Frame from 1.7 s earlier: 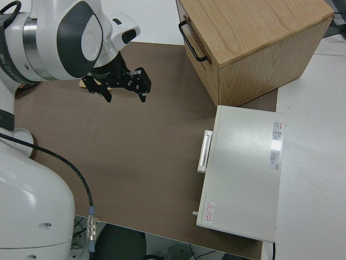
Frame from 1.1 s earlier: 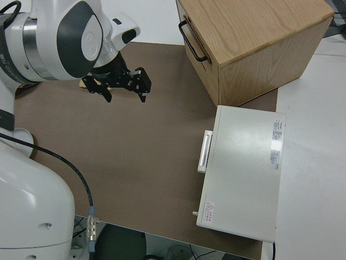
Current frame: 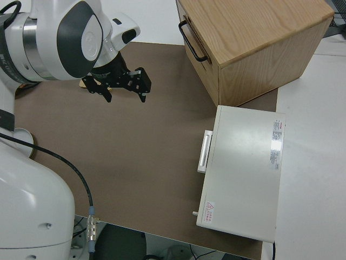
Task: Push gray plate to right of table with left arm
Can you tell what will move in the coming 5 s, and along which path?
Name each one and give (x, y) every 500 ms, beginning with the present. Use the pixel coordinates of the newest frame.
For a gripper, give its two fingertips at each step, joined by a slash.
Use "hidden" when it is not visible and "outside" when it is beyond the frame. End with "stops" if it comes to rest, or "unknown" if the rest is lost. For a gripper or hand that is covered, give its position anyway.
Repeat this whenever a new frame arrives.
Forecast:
gray plate: (17, 146) (18, 145) (19, 145) (22, 145) (31, 145) (43, 147) (57, 149) (71, 151) (87, 154) (103, 158) (115, 160)
left black gripper: outside outside outside (8, 143)/(8, 145) (17, 143)/(16, 146) (28, 144)/(27, 147) (43, 145)/(41, 149) (57, 147)/(56, 150) (72, 150)/(71, 153) (87, 154)/(86, 157) (99, 157)/(98, 160)

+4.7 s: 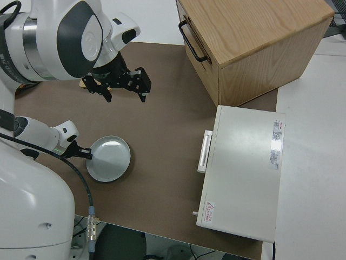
gray plate: (108, 159) (119, 161) (128, 163) stops
left black gripper: (92, 155)/(91, 158) (102, 158)/(101, 161) (111, 160)/(109, 164) (114, 160)/(109, 163) (117, 161)/(109, 163) (111, 154)/(102, 155) (102, 146)/(95, 146) outside outside outside outside

